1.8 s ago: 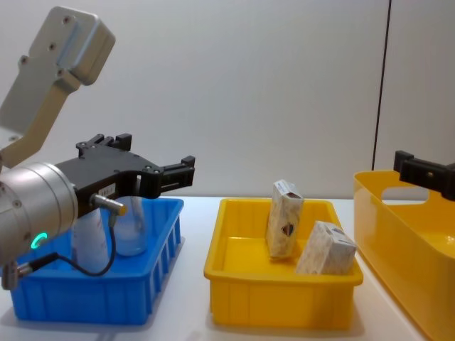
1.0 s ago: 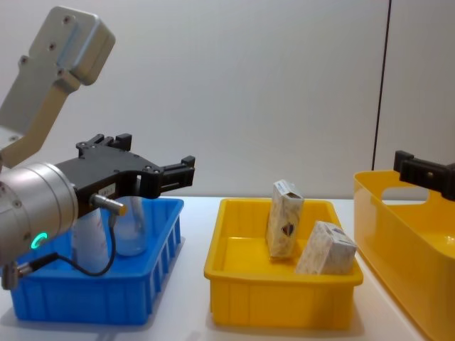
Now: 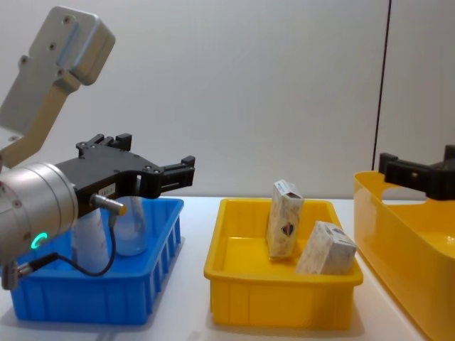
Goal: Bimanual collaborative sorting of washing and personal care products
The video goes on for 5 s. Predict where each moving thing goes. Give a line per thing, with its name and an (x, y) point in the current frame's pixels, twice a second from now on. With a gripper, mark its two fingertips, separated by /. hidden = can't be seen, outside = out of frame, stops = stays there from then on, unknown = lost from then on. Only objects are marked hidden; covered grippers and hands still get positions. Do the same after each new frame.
white patterned carton: (325, 254) (325, 254) (325, 254) (325, 254) (325, 254) (318, 253) (311, 253) (312, 250) (321, 228) (344, 184) (395, 143)
shallow yellow bin: (282, 263) (282, 263) (282, 263) (282, 263) (282, 263) (277, 263) (273, 262) (273, 262) (276, 263) stops
right gripper: (385, 162)/(451, 153) (350, 187)/(414, 178) (334, 212)/(395, 210) (319, 222)/(377, 224) (303, 229)/(357, 232) (303, 235)/(346, 235) (303, 240)/(336, 239) (307, 236)/(334, 235) (315, 208)/(341, 207) (337, 161)/(364, 157) (387, 119)/(417, 113)

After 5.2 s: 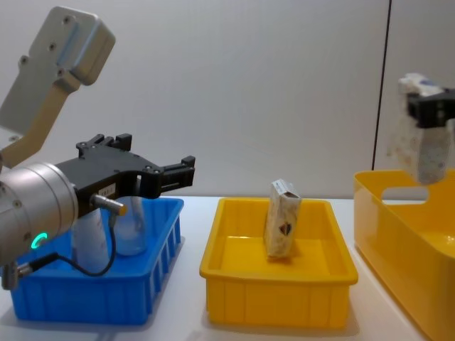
left gripper: (125, 140)/(189, 163) (125, 140)/(189, 163) (125, 140)/(189, 163) (125, 140)/(189, 163) (125, 140)/(189, 163) (118, 137)/(183, 162) (111, 135)/(176, 160) (97, 131)/(162, 157) (53, 140)/(119, 164) (32, 169)/(97, 189) (34, 189)/(96, 206)
right gripper: (412, 105)/(443, 99) outside outside outside (452, 181)/(454, 174) (444, 178)/(454, 171) (435, 175)/(454, 167) (429, 172)/(454, 165) stops

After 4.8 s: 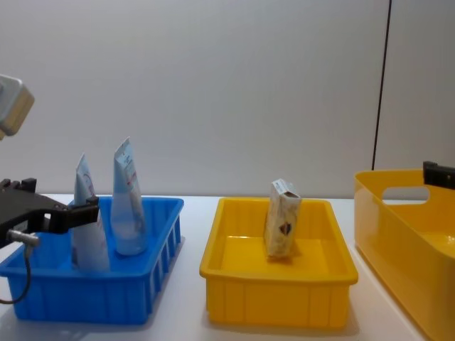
blue and white cleanser tube: (89, 222) (89, 222) (89, 222) (90, 222) (91, 222) (90, 220) (110, 179) (136, 131) (170, 92) (204, 79) (227, 84)
left gripper: (30, 185)/(93, 203) (39, 195)/(100, 210) (50, 199)/(109, 210) (62, 202)/(108, 211) (74, 205)/(105, 212) (80, 205)/(101, 210) (99, 166)/(119, 169) (124, 119)/(144, 120) (162, 79)/(180, 80) (198, 66)/(215, 67) (223, 71)/(239, 74)

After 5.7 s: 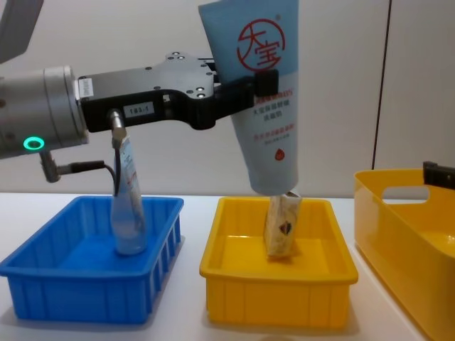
left gripper: (258, 79)/(272, 82) (262, 84)/(276, 87) stops
right gripper: (428, 172)/(454, 165) (421, 169)/(454, 161) (406, 166)/(444, 156) (387, 164)/(425, 151) (368, 162)/(405, 146) (348, 153)/(377, 136) (337, 144)/(357, 129) (330, 140)/(342, 125) (314, 145)/(321, 130) (291, 156)/(299, 139) (275, 161)/(285, 142)

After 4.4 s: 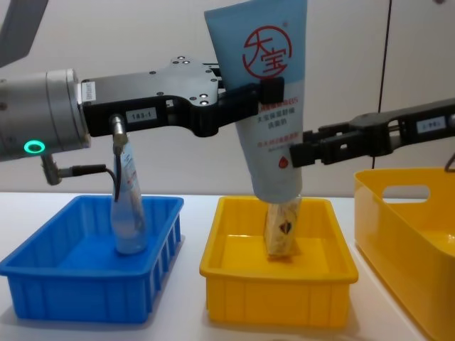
blue and white cleanser tube: (267, 97) (267, 97) (267, 97) (266, 99) (261, 103) (256, 106) (284, 91) (328, 75) (364, 78) (398, 93) (432, 115)
left gripper: (264, 86)/(278, 90) (264, 86)/(278, 90) (264, 86)/(278, 90) (264, 86)/(278, 90) (263, 80)/(282, 93) (258, 65)/(290, 102) stops
right gripper: (294, 156)/(301, 139) (278, 160)/(288, 141) (263, 164)/(274, 144) (249, 166)/(259, 149) (240, 167)/(250, 152) (244, 163)/(254, 148) (272, 147)/(282, 135) (310, 130)/(322, 120) (343, 128)/(357, 120) (377, 136)/(394, 128) (414, 152)/(433, 144)

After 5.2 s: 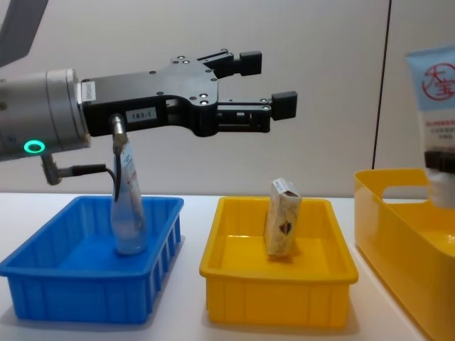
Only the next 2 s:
blue and white cleanser tube: (445, 124) (452, 156) (441, 225) (440, 244) (439, 245)
right gripper: (429, 160)/(448, 152) (454, 185)/(454, 176) (454, 207)/(454, 195) (438, 198)/(454, 188) (427, 184)/(454, 176)

